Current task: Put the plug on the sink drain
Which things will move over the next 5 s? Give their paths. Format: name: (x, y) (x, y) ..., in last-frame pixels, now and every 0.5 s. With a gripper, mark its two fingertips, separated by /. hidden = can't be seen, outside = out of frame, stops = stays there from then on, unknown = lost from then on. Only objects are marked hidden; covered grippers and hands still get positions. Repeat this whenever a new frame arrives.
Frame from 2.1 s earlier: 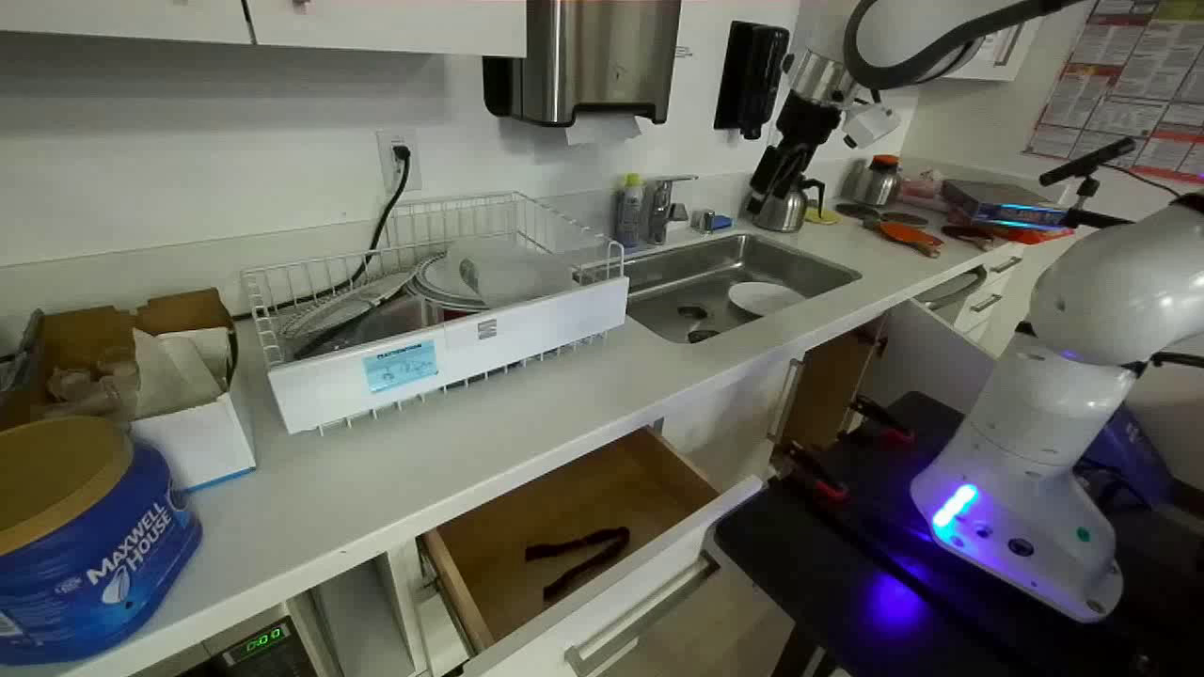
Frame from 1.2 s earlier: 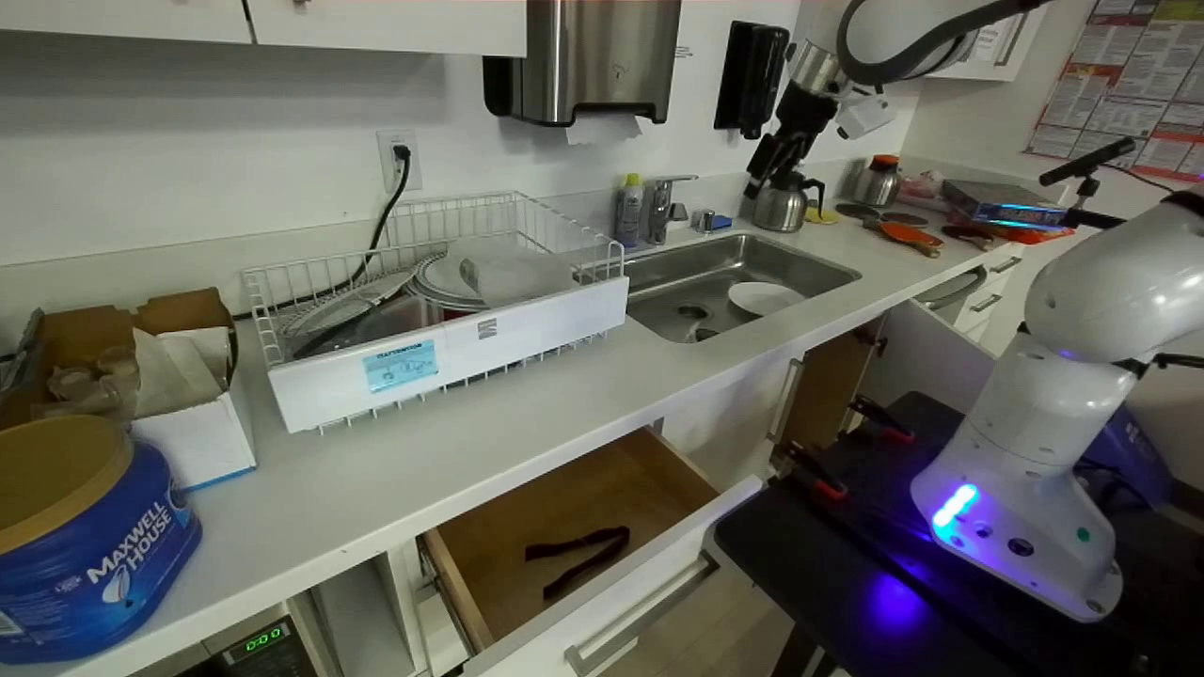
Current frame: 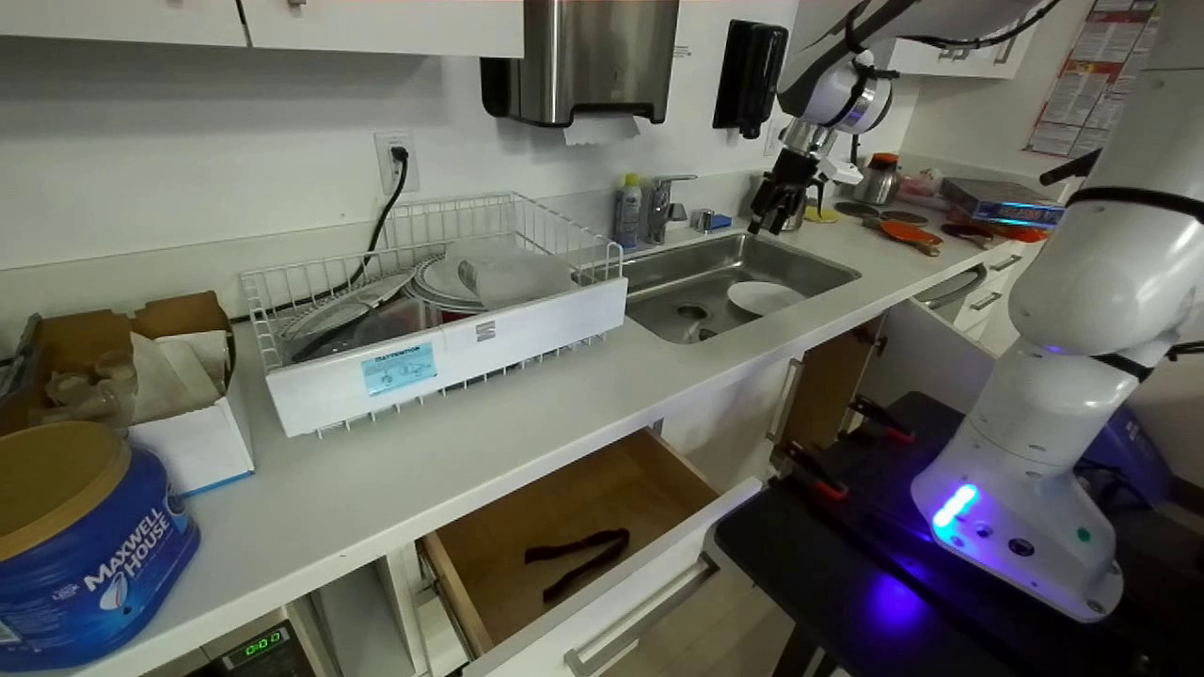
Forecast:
gripper: (772, 233)/(753, 233) (770, 233)/(751, 233) (755, 253)/(741, 255) (735, 288)/(728, 282) (731, 285)/(722, 277) (727, 291)/(718, 285) (722, 320)/(711, 315) (712, 330)/(701, 328) stops

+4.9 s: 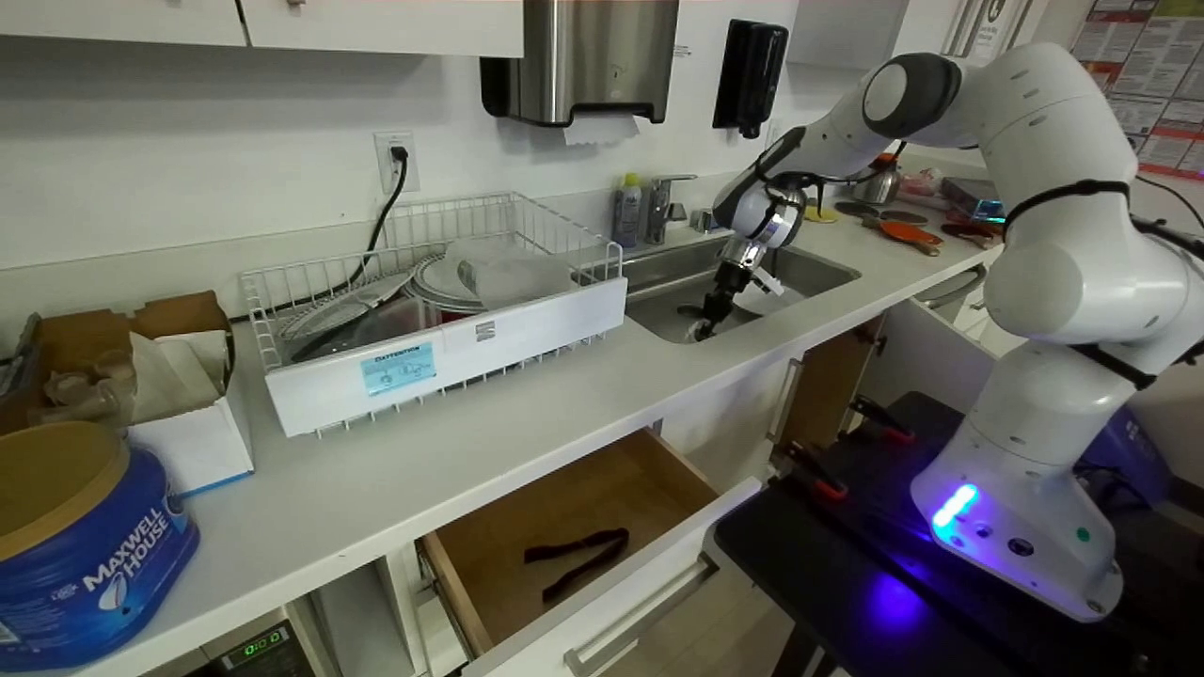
round metal sink plug: (700, 333) (709, 311) (711, 297) (707, 296) (696, 301) (687, 308) stops
gripper: (705, 336)/(704, 336) (711, 308)/(710, 308) (710, 297)/(709, 298) (707, 296)/(706, 296) (692, 304)/(692, 304) (682, 311)/(681, 312) (684, 309)/(684, 310) (688, 307)/(688, 308) (691, 304)/(690, 305) (690, 308)/(689, 308) (686, 314)/(684, 316)

